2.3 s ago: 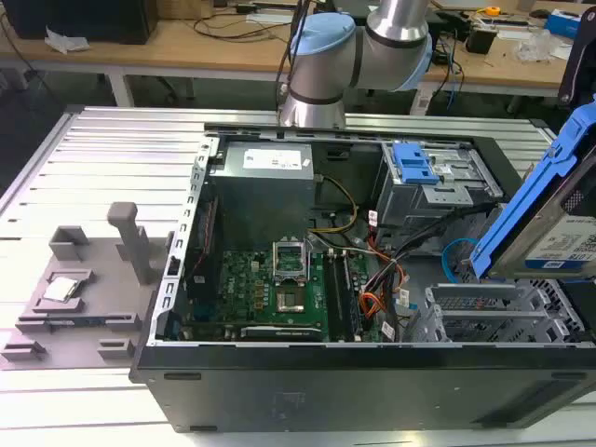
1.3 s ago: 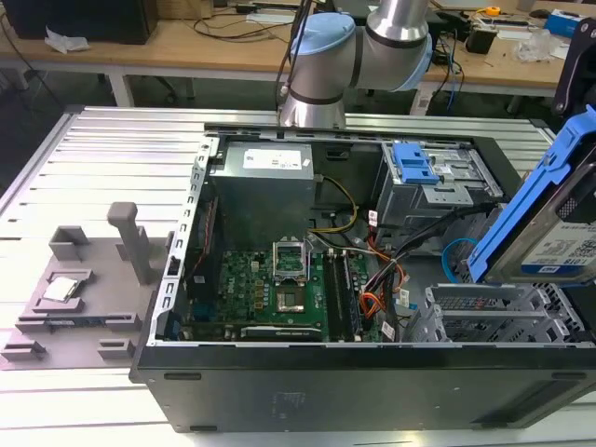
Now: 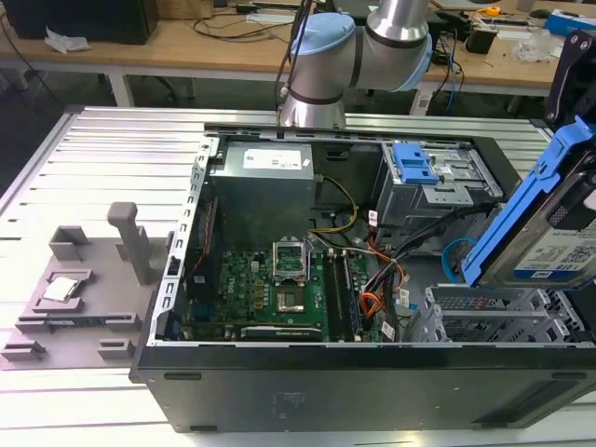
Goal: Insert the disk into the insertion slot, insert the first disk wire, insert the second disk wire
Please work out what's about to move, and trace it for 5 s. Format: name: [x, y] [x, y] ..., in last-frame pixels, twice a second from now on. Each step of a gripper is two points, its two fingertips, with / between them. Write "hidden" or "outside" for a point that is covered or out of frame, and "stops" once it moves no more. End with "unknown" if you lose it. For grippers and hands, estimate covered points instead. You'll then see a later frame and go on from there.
hard disk in blue caddy: [580, 215] [567, 221] [562, 225] [558, 228] [554, 230] [551, 233] [547, 235] [544, 237] [541, 240] [536, 245] [535, 245]
gripper: [539, 194]/[558, 220] [527, 199]/[545, 226] [524, 203]/[541, 229] [521, 206]/[537, 233] [518, 209]/[534, 236] [513, 212]/[529, 238] [511, 213]/[526, 239] [508, 217]/[523, 243] [506, 221]/[521, 247] [500, 225]/[514, 251] [501, 227]/[515, 252]

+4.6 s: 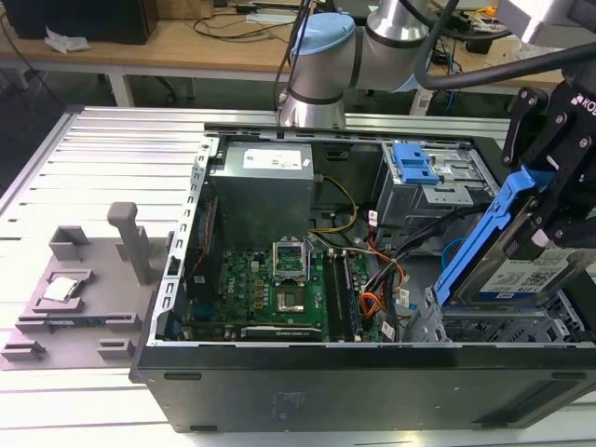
hard disk in blue caddy: [535, 246] [535, 245] [534, 244] [530, 249] [525, 254] [520, 257] [516, 260] [513, 263] [509, 270] [504, 280] [498, 290]
gripper: [500, 226]/[514, 251] [502, 226]/[516, 251] [501, 223]/[514, 248] [495, 232]/[508, 256] [491, 233]/[504, 257] [485, 236]/[498, 260] [482, 240]/[494, 264] [481, 241]/[493, 265] [479, 246]/[490, 269] [477, 247]/[489, 271] [476, 244]/[491, 274]

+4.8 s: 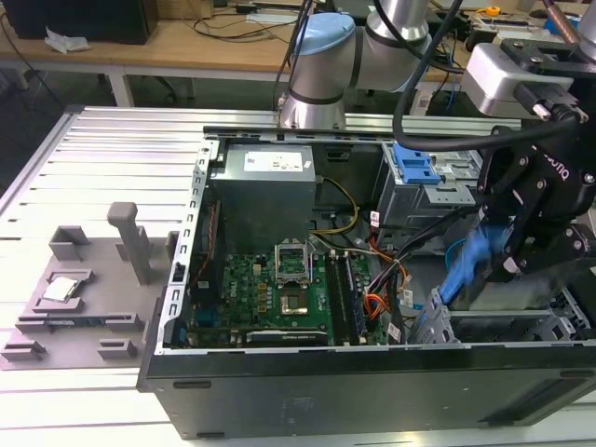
hard disk in blue caddy: [501, 286] [494, 296] [486, 306] [479, 316] [471, 326] stops
gripper: [476, 244]/[491, 274] [480, 253]/[486, 266] [482, 259]/[483, 259] [482, 259]/[483, 260] [483, 259]/[483, 260] [524, 259]/[525, 259] [541, 253]/[542, 254] [529, 249]/[529, 249] [526, 252]/[527, 253] [526, 253]/[526, 253] [520, 247]/[526, 258]

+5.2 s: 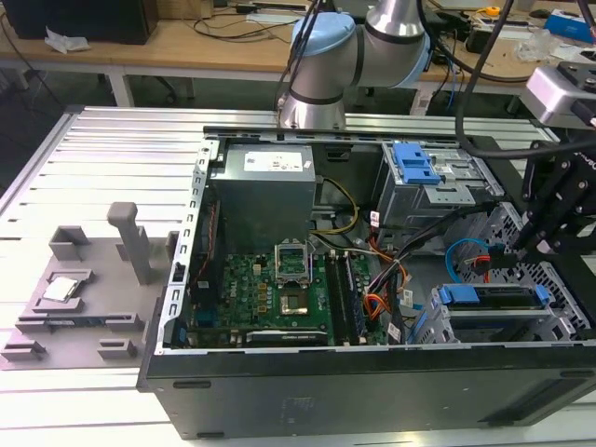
red and orange power cable with black plug: [490, 264] [490, 264] [489, 263] [488, 263] [490, 266] [493, 269] [495, 272] [497, 273] stops
gripper: [517, 246]/[523, 257] [509, 248]/[514, 259] [505, 252]/[510, 263] [506, 255]/[508, 261] [507, 257]/[509, 262] [515, 267]/[518, 273] [515, 273]/[518, 278] [519, 277]/[521, 283] [521, 280]/[524, 285] stops

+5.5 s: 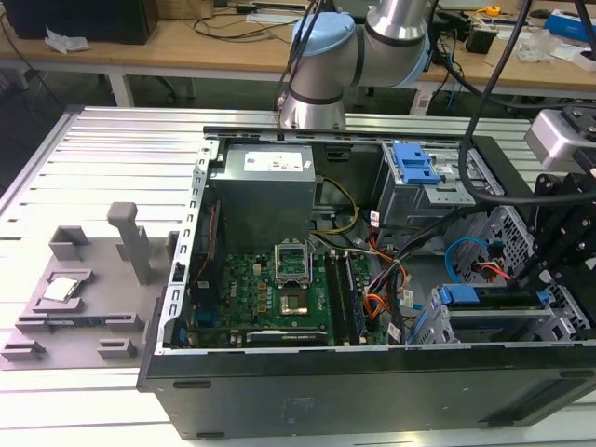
gripper: [523, 278]/[526, 283] [522, 279]/[524, 284] [520, 280]/[522, 286] [518, 283]/[520, 288] [517, 284]/[520, 289] [522, 275]/[527, 286] [537, 263]/[539, 268] [547, 255]/[547, 256] stops

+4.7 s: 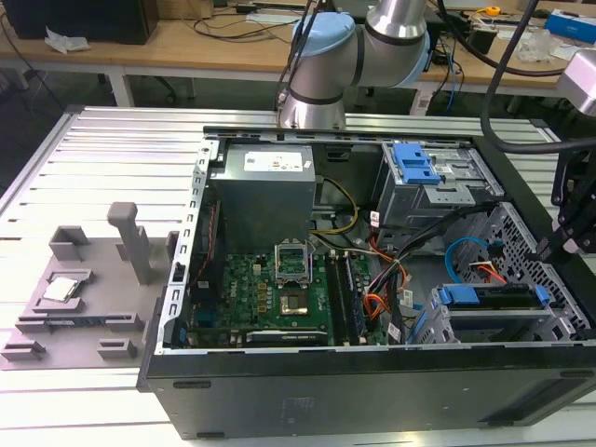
gripper: [547, 255]/[547, 255] [546, 253]/[549, 258] [539, 246]/[549, 263] [519, 237]/[528, 253] [505, 231]/[513, 247] [495, 232]/[504, 247] [492, 234]/[501, 250] [483, 238]/[493, 253] [481, 239]/[491, 255] [484, 245]/[487, 250] [484, 245]/[487, 250]

